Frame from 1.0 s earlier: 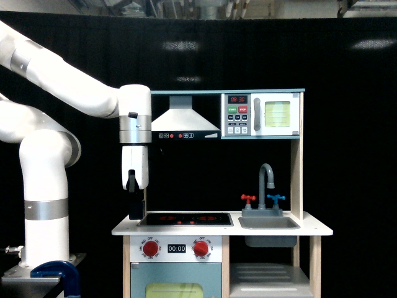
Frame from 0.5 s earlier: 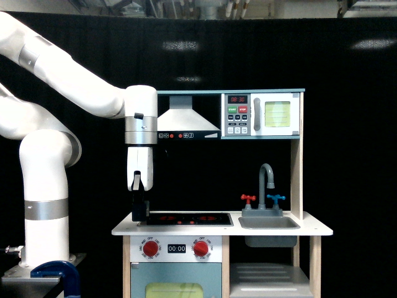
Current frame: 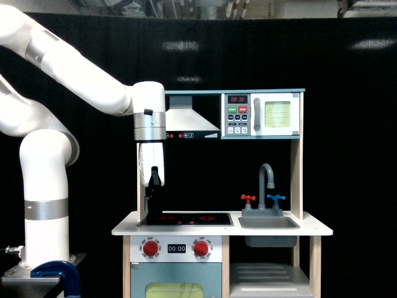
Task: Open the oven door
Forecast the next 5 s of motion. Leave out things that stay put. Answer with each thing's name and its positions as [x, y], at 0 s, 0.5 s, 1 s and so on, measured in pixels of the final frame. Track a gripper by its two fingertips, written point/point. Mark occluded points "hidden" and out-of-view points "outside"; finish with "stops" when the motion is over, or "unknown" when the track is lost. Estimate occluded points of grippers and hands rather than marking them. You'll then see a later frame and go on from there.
gripper: [151, 209]/[155, 215] [156, 208]/[170, 214] [166, 201]/[188, 206] [181, 186]/[208, 190] [198, 176]/[229, 179] [225, 172]/[259, 175] [238, 166]/[271, 169] [239, 162]/[272, 165] [242, 147]/[274, 150] [243, 131]/[273, 134] [245, 122]/[274, 125]

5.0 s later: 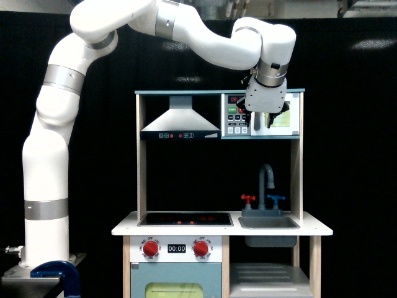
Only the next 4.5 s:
white toy microwave door: [275, 114] [275, 114] [275, 114] [274, 114] [276, 114] [280, 114] [287, 114] [290, 114] [288, 114] [285, 114]
gripper: [245, 122]/[274, 125] [245, 117]/[274, 119] [254, 119]/[261, 120] [256, 120]/[256, 120] [263, 120]/[263, 120] [274, 121]/[274, 121] [287, 119]/[287, 119] [281, 115]/[305, 116] [276, 114]/[308, 116] [258, 118]/[291, 121]

